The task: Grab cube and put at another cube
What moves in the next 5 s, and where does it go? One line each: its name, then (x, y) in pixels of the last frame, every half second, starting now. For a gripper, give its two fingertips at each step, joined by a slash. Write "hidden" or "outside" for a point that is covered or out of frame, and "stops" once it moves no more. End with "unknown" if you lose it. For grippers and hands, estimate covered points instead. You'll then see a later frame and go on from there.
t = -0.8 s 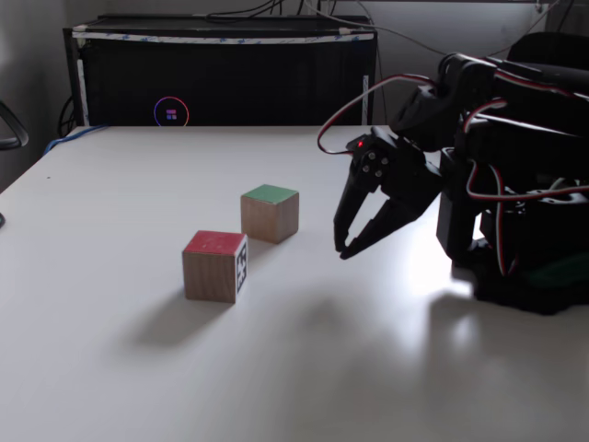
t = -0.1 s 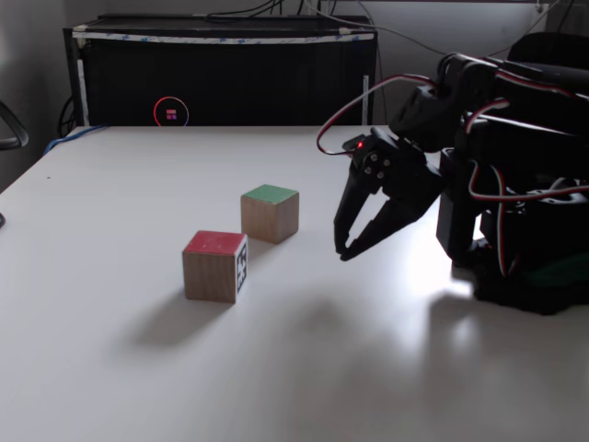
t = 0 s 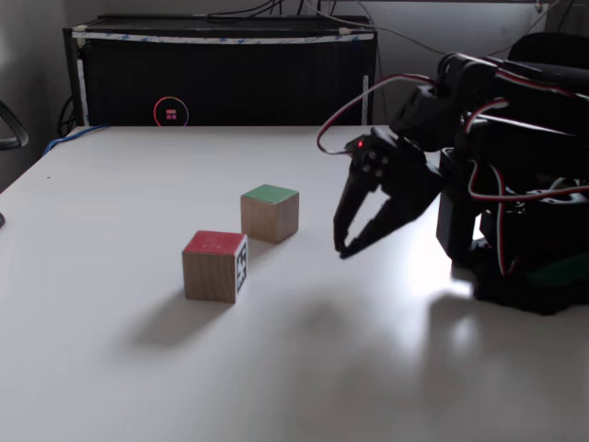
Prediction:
green-topped wooden cube: (270, 214) (270, 214) (270, 214) (270, 214) (268, 214) (268, 213) (271, 208) (274, 190) (273, 139) (246, 160) (231, 180)
gripper: (342, 255)/(342, 254) (311, 187)/(283, 165) (295, 178)/(253, 153) (291, 203)/(242, 181) (282, 213)/(233, 191) (285, 230)/(241, 211) (278, 231)/(247, 216) (282, 210)/(252, 190) (287, 159)/(253, 133) (267, 179)/(225, 159) (253, 202)/(210, 185)

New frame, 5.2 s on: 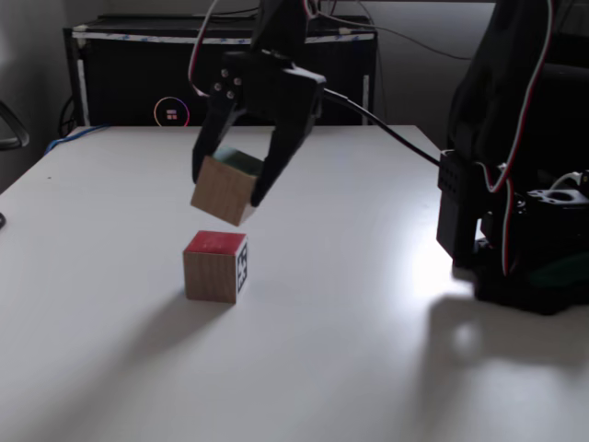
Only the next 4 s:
green-topped wooden cube: (227, 186) (221, 192) (216, 203) (216, 211) (216, 217) stops
gripper: (248, 206)/(204, 190) (243, 213)/(200, 199) (239, 222)/(195, 208) (237, 229)/(193, 216) (238, 230)/(174, 211) (264, 180)/(182, 151) (317, 139)/(247, 82) (319, 218)/(300, 200) (340, 254)/(340, 254)

